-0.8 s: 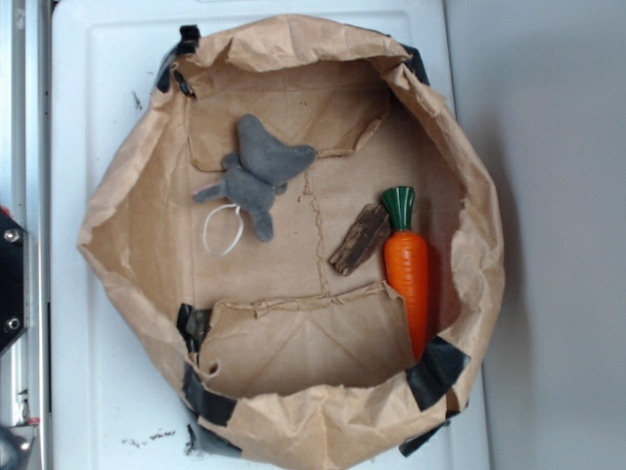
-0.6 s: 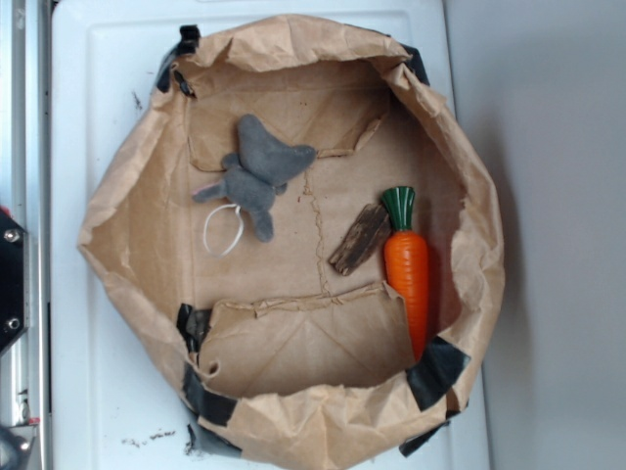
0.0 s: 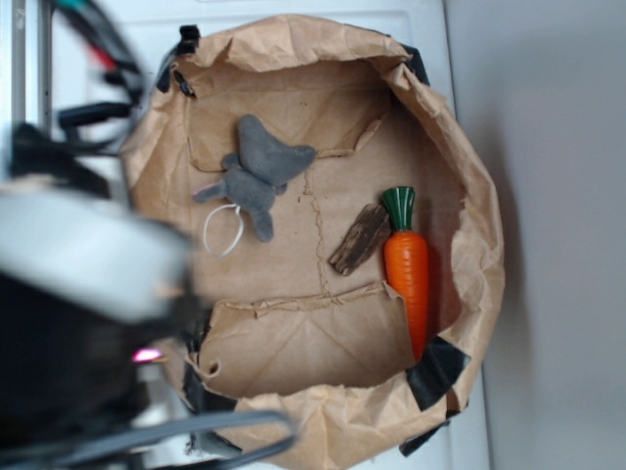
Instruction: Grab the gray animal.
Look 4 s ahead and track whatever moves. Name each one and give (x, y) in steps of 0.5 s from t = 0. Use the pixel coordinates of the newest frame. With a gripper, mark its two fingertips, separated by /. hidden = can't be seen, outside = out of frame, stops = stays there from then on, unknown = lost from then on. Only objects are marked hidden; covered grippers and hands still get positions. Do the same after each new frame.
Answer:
black robot gripper: outside (236, 301)/(223, 90) (268, 266)/(238, 100) (299, 230)/(253, 111) (300, 218)/(254, 117) (293, 212)/(252, 122) (286, 206)/(249, 127) (281, 193)/(260, 149) (277, 200)/(257, 159)

